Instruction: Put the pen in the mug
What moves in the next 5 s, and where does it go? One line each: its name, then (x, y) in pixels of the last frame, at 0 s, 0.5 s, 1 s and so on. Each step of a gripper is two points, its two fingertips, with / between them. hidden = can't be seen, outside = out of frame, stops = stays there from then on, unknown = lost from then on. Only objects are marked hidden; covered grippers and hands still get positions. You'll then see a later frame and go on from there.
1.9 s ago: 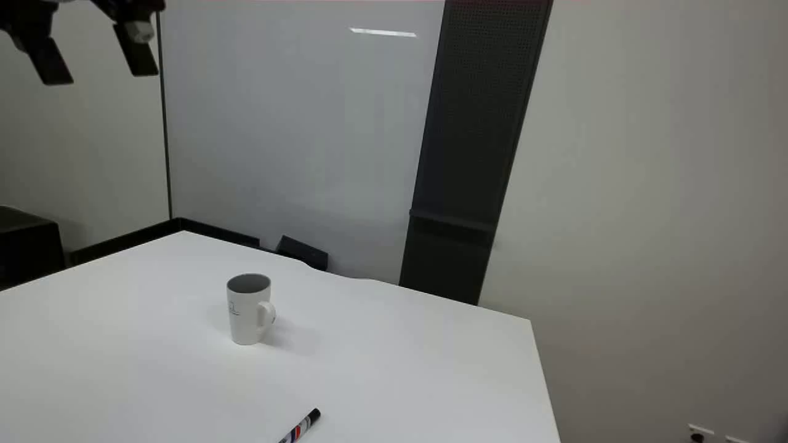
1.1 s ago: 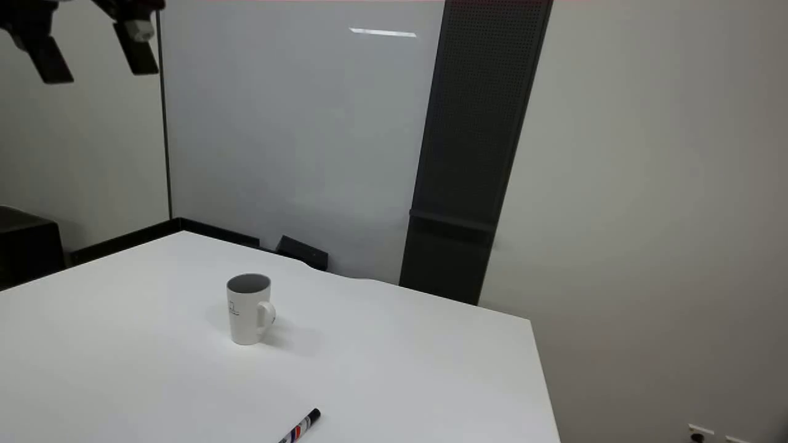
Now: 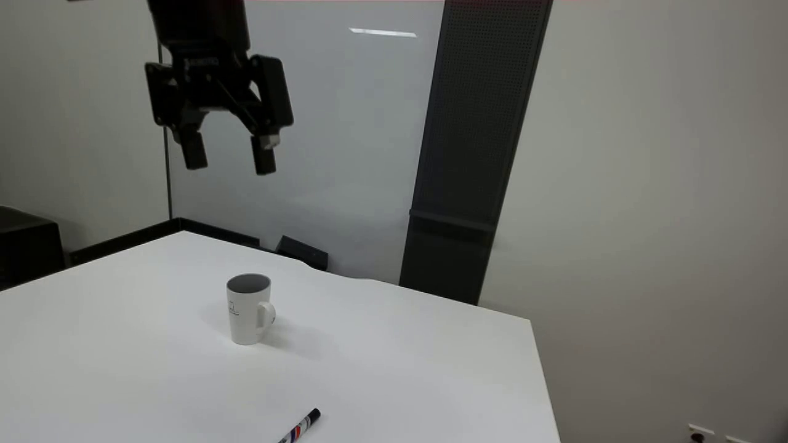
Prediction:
gripper: (266, 171)/(202, 166) (304, 231)/(253, 219) (313, 288)/(268, 269) (293, 347)/(251, 320) (285, 389)/(241, 359) (285, 394)/(241, 364) (280, 427)/(237, 392) outside/(240, 416) outside/(245, 430) outside/(249, 432) outside/(246, 438)

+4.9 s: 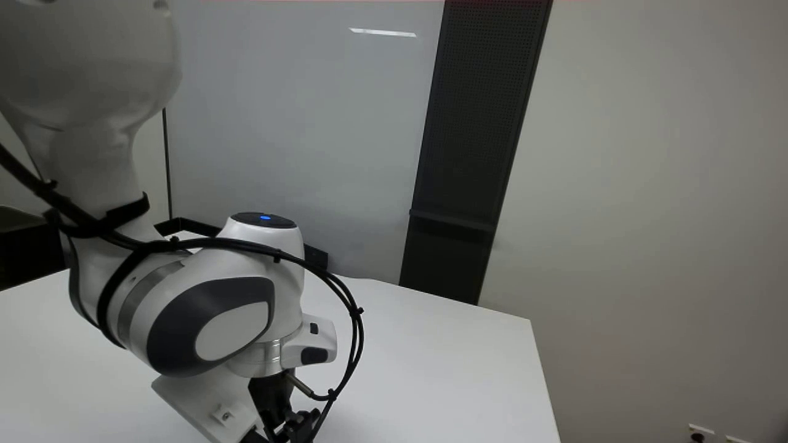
white marker pen with black cap: (283, 442) (283, 442) (295, 442) (306, 440) (297, 409) (279, 359) (278, 305) (289, 267) (273, 251) (261, 252) (261, 253)
gripper: outside/(246, 437) outside outside outside (287, 428)/(278, 418) (260, 370)/(254, 361) (262, 300)/(259, 291) (283, 265)/(285, 256) (261, 248)/(265, 239) (247, 249)/(252, 242) (249, 250)/(254, 243)

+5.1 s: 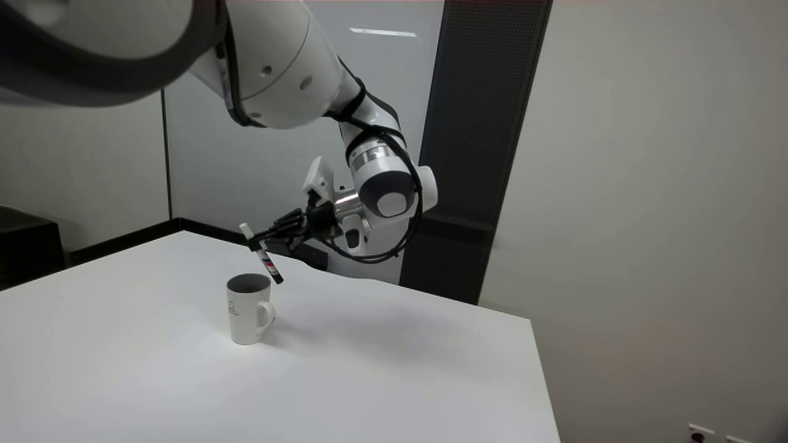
white marker pen with black cap: (261, 253) (257, 250) (253, 247) (251, 246) (250, 246) (249, 246) (249, 246) (248, 246) (244, 249) (239, 255) (233, 261)
gripper: (250, 250)/(254, 243) (246, 246)/(250, 239) (242, 244)/(245, 236) (240, 243)/(243, 235) (239, 244)/(242, 236) (238, 244)/(240, 236) (238, 244)/(241, 236) (238, 244)/(241, 236) (234, 245)/(236, 237) (223, 251)/(226, 243) (221, 260)/(223, 251)

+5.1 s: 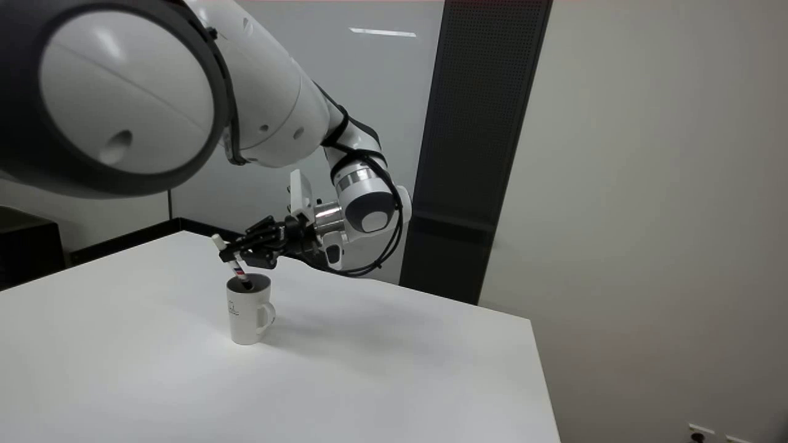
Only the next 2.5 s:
white marker pen with black cap: (233, 262) (238, 282) (243, 302) (245, 310) stops
gripper: (222, 261)/(224, 252) (222, 270)/(225, 254) (213, 284)/(216, 255) (200, 299)/(187, 272) (184, 299)/(157, 281) (163, 304)/(127, 285)

